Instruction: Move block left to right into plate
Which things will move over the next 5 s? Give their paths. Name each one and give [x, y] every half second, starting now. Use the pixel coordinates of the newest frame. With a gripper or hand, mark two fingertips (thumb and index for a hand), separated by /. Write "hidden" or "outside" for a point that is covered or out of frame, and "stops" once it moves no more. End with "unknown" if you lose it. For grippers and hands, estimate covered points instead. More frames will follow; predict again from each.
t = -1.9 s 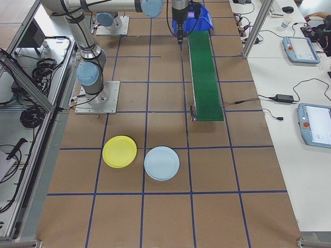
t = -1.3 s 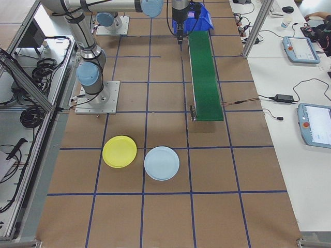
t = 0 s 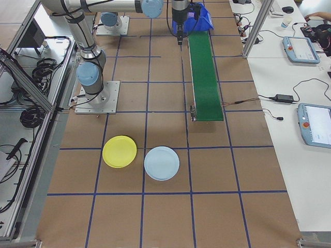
yellow block: hidden hidden hidden hidden hidden hidden hidden [195, 2] [196, 9] [198, 21] [199, 34]
robot's left gripper: [186, 6]/[186, 13] [186, 11]/[186, 18] [186, 14]/[186, 21] [185, 19]/[184, 25] [183, 24]/[183, 26] [183, 14]/[183, 17] [185, 3]/[185, 5] [192, 4]/[192, 6] [197, 21]/[197, 23] [197, 28]/[197, 32] [198, 22]/[199, 26]

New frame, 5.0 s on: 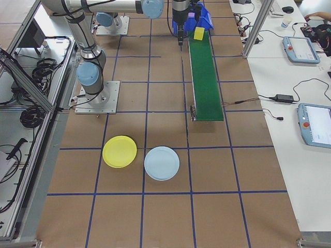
yellow block: [199, 34] [199, 36] [200, 39] [200, 43] [201, 47] hidden hidden hidden hidden hidden [204, 63]
purple block: [191, 16] hidden hidden hidden hidden hidden hidden [193, 15] [195, 19] [196, 22] [197, 25]
robot's left gripper: [198, 22]/[199, 26] [198, 6]/[198, 10] [199, 9]/[196, 14] [198, 11]/[195, 17] [199, 13]/[195, 18] [199, 15]/[195, 21] [197, 21]/[194, 24] [197, 18]/[196, 21] [198, 4]/[196, 7] [198, 16]/[197, 19] [200, 29]/[199, 32]
robot's right gripper: [179, 35]/[179, 46] [179, 35]/[179, 46] [180, 36]/[179, 47] [183, 43]/[182, 55] [190, 55]/[187, 69] [196, 65]/[191, 80] [196, 73]/[192, 88] [202, 81]/[198, 97] [208, 84]/[205, 100] stops

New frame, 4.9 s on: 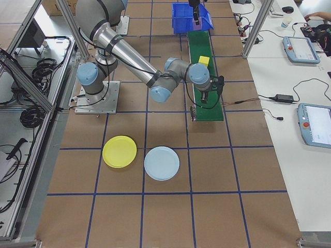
yellow block: [204, 62] [205, 65] [205, 68] [206, 73] hidden hidden hidden [206, 92] [207, 95] [208, 100] [208, 104]
purple block: [197, 24] [197, 28] [198, 32] [200, 35] [200, 38] [201, 41] [201, 44] [202, 47] [202, 50] [203, 53] [203, 57]
robot's left gripper: [200, 27]/[199, 29] [200, 30]/[199, 35] [200, 21]/[200, 27] [190, 1]/[189, 8] outside outside outside outside outside outside outside
robot's right gripper: [207, 86]/[204, 102] [207, 86]/[204, 101] [206, 86]/[204, 102] [206, 86]/[203, 102] [206, 86]/[203, 102] [206, 86]/[203, 101] [207, 85]/[204, 101] [208, 86]/[206, 101] [211, 88]/[209, 103] [211, 93]/[209, 106] [210, 104]/[209, 105]

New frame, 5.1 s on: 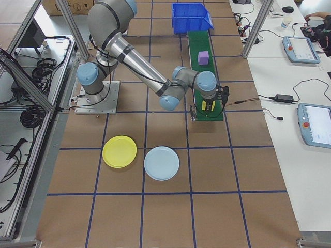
yellow block: [208, 105] [183, 117] [158, 130] [135, 140] [119, 145] [115, 149] stops
purple block: [203, 58] [204, 61] [204, 64] [205, 68] [205, 72] [206, 75] [206, 77] [207, 80] hidden hidden hidden
robot's right gripper: [210, 105]/[209, 107] [200, 116]/[199, 117] [161, 131]/[160, 132] [133, 142]/[132, 144] [125, 139]/[114, 153] [125, 140]/[113, 154] [156, 130]/[148, 145] [195, 119]/[192, 134] [212, 98]/[209, 113] [216, 89]/[213, 103] [214, 90]/[211, 104]

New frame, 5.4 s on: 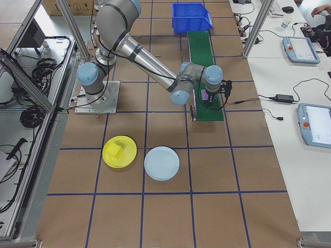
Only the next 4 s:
purple block: [207, 94] [206, 95] [196, 113] [175, 141] [157, 158] [155, 161] stops
human hand: [316, 14]/[312, 16] [316, 14]/[312, 16] [313, 16]/[308, 17] [310, 18]/[305, 18] [311, 17]/[306, 17] [313, 16]/[309, 16] [313, 17]/[309, 18] [315, 13]/[310, 13] [316, 9]/[312, 9]
robot's right gripper: [211, 94]/[210, 103] [207, 99]/[207, 102] [201, 116]/[201, 120] [174, 147]/[172, 154] [160, 154]/[154, 170] [167, 129]/[160, 144] [179, 73]/[175, 85] [180, 39]/[179, 50] [183, 36]/[182, 47]

